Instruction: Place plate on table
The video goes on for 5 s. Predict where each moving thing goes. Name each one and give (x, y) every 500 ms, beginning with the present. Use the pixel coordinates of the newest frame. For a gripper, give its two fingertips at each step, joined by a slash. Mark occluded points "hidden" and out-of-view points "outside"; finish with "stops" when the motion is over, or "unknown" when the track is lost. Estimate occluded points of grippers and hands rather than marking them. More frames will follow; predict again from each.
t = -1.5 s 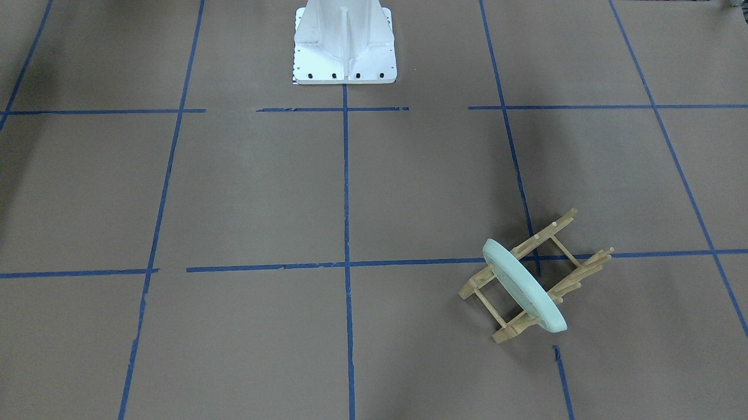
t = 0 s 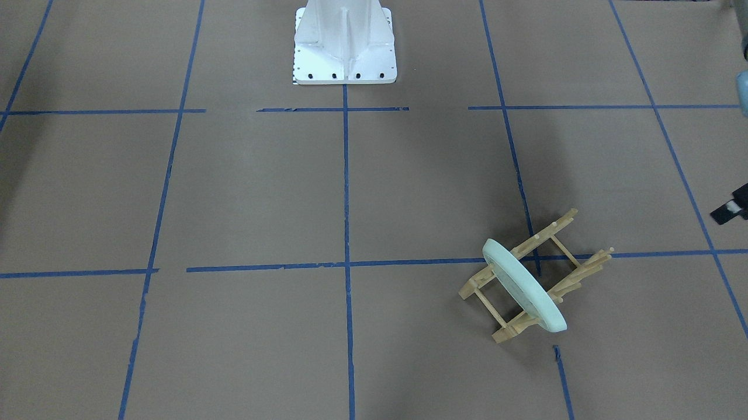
pale green plate: (525, 285) (525, 285) (525, 285) (529, 282) (535, 278) (541, 274) (511, 234) (474, 191) (450, 171) (438, 163) (433, 164)
robot's left gripper: (746, 214)/(721, 217) (658, 254)/(649, 264) (596, 277)/(593, 290) (546, 284)/(537, 295) (526, 291)/(521, 297) (531, 284)/(531, 285) (562, 230)/(561, 230) (456, 193)/(455, 195) (419, 182)/(417, 184) (406, 178)/(404, 179) (396, 174)/(393, 176)

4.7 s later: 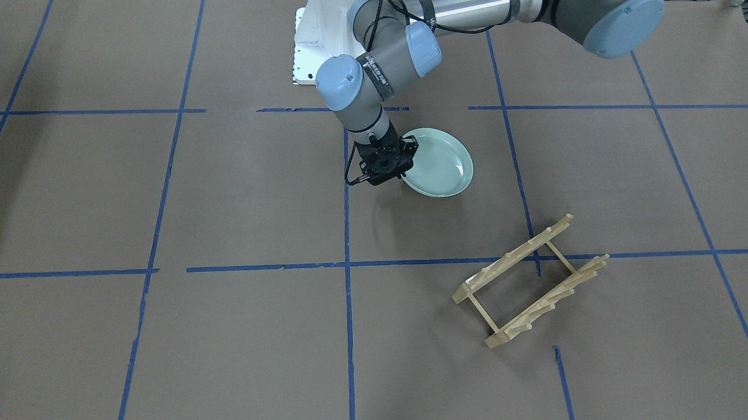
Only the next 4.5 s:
robot's left gripper: (401, 175)/(399, 176) (400, 172)/(386, 177) (465, 184)/(418, 196) (733, 216)/(670, 216) outside outside outside outside outside outside

